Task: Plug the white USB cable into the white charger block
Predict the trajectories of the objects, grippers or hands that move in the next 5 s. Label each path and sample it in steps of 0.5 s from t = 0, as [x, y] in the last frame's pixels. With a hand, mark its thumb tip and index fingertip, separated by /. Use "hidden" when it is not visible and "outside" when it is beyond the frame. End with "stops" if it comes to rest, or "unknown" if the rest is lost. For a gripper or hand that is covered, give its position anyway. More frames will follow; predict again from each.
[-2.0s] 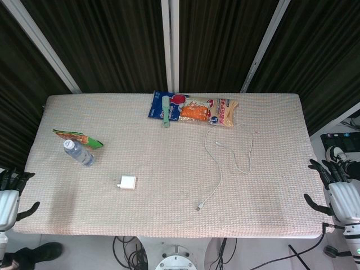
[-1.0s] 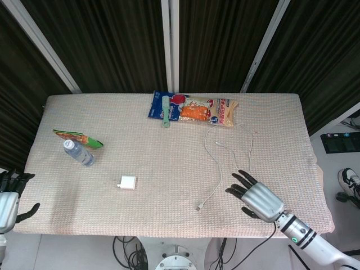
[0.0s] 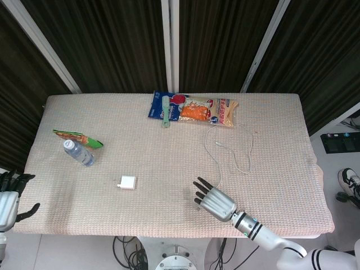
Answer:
white charger block: [128, 182] [128, 182] [128, 182] [128, 182] [128, 182] [128, 182] [128, 182] [128, 182] [128, 182] [133, 178] [142, 169]
white USB cable: [227, 159] [227, 159] [227, 159] [228, 157] [230, 152] [232, 150] [232, 150] [233, 150] [233, 150] [232, 150] [226, 149]
left hand: [39, 204]/[35, 176] [39, 204]/[35, 176] [38, 205]/[34, 176] [46, 201]/[44, 173] [77, 189]/[84, 163] [124, 192]/[136, 173] [124, 190]/[133, 172] [124, 191]/[131, 174] [125, 189]/[132, 174] [132, 186]/[133, 170] [142, 177]/[142, 161]
right hand: [202, 209]/[195, 200] [202, 209]/[193, 200] [201, 209]/[193, 200] [205, 202]/[198, 193] [217, 181]/[213, 175] [227, 172]/[223, 167] [228, 173]/[224, 168] [229, 174]/[226, 169] [231, 174]/[227, 170] [225, 173]/[222, 168] [198, 168]/[195, 163]

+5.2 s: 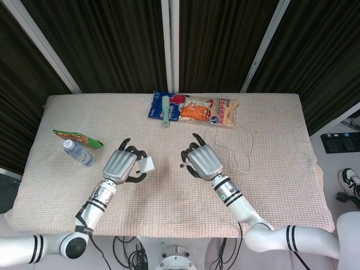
white charger block: [146, 165] [152, 162] [154, 161] [156, 161] [157, 162] [156, 162] [157, 161] [157, 161] [158, 162] [150, 168] [148, 172]
white USB cable: [223, 148] [219, 148] [218, 148] [218, 148] [218, 148] [217, 148] [217, 148] [217, 148] [217, 149] [215, 151] [214, 152]
left hand: [146, 174]/[146, 157] [151, 171]/[151, 154] [154, 170]/[154, 153] [156, 170]/[155, 153] [156, 170]/[156, 153] [155, 170]/[155, 154] [156, 170]/[156, 153] [157, 170]/[157, 153] [157, 171]/[157, 154] [150, 176]/[150, 161] [135, 175]/[141, 150]
right hand: [188, 167]/[184, 161] [174, 162]/[171, 156] [171, 161]/[169, 155] [170, 161]/[168, 155] [170, 161]/[167, 156] [169, 162]/[166, 156] [168, 162]/[166, 157] [168, 162]/[165, 157] [173, 171]/[166, 145] [199, 169]/[191, 134] [229, 169]/[226, 132]

